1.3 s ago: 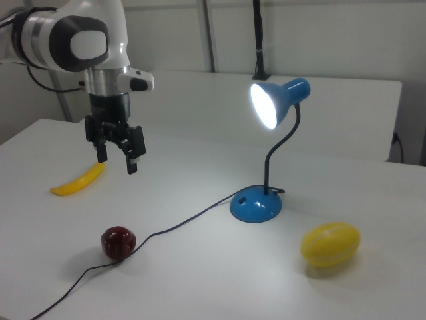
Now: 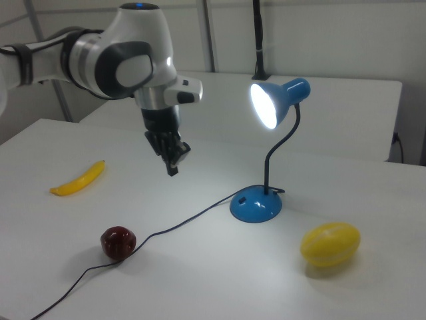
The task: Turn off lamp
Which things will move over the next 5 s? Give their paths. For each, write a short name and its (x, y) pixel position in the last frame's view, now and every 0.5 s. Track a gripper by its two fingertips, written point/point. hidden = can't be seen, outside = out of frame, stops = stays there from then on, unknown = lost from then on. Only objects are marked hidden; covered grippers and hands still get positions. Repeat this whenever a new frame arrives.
robot gripper: (170, 175)/(174, 174) (221, 182)/(223, 181) (229, 188)/(232, 186) (237, 193)/(240, 192) (245, 198)/(248, 197) (244, 202)/(246, 201) (241, 202)/(244, 201) (239, 202)/(242, 201) (236, 203)/(239, 202) (230, 205)/(233, 203) (185, 188)/(196, 190)

